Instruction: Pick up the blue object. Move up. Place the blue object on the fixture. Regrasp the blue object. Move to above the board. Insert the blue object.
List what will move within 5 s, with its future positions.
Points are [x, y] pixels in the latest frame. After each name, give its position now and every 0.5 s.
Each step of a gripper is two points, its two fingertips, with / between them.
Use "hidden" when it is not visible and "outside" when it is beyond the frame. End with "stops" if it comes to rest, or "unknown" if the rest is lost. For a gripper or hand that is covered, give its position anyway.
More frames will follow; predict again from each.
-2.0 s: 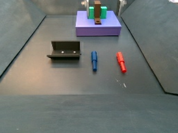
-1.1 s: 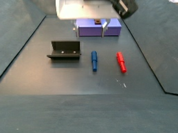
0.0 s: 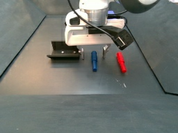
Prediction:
blue peg: [94, 61] [95, 61] [94, 59] [94, 55] [95, 51] [94, 47] [91, 43] [83, 44] [77, 37] [71, 33] [69, 32]
gripper: [83, 57]/[102, 56] [88, 57]/[97, 57] [88, 56]/[96, 55] [89, 55]/[97, 55] [88, 52]/[97, 52] [89, 45]/[98, 45] [84, 40]/[94, 39] [77, 41]/[86, 39] [71, 33]/[81, 33] [66, 28]/[75, 28] [65, 26]/[74, 27]

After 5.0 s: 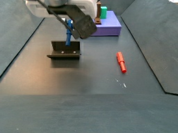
blue peg: [69, 32] [67, 36] [64, 40] [63, 43] stops
gripper: [65, 26]/[74, 27] [62, 28]/[72, 28] [59, 32]/[68, 33] [59, 36]/[68, 36] [59, 36]/[68, 36] [55, 35]/[74, 36] [52, 21]/[74, 23] [37, 7]/[60, 9] [31, 9]/[54, 11] [35, 16]/[58, 17] [44, 18]/[66, 19]

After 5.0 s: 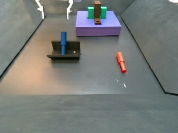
blue peg: [64, 43] [64, 43] [64, 43] [64, 43] [64, 43] [64, 43] [64, 43] [64, 42] [64, 42] [65, 42] [61, 31]
gripper: [44, 18]/[66, 19] [47, 22]/[68, 23] [51, 30]/[70, 30] [53, 34]/[73, 34] [53, 34]/[72, 35] [52, 35]/[72, 35] [54, 39]/[73, 39] [59, 39]/[67, 39] [59, 39]/[68, 39] [60, 39]/[69, 39] [57, 25]/[66, 25]

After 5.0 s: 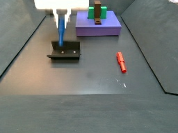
blue peg: [61, 31] [54, 1] hidden hidden hidden hidden hidden hidden hidden [95, 1] [95, 1]
gripper: [57, 25]/[66, 25] outside outside outside outside outside outside outside outside outside outside

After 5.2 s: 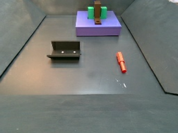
blue peg: [95, 1] [95, 1] [95, 2] hidden hidden [96, 4] stops
gripper: outside outside outside outside outside [92, 3]/[98, 2] stops

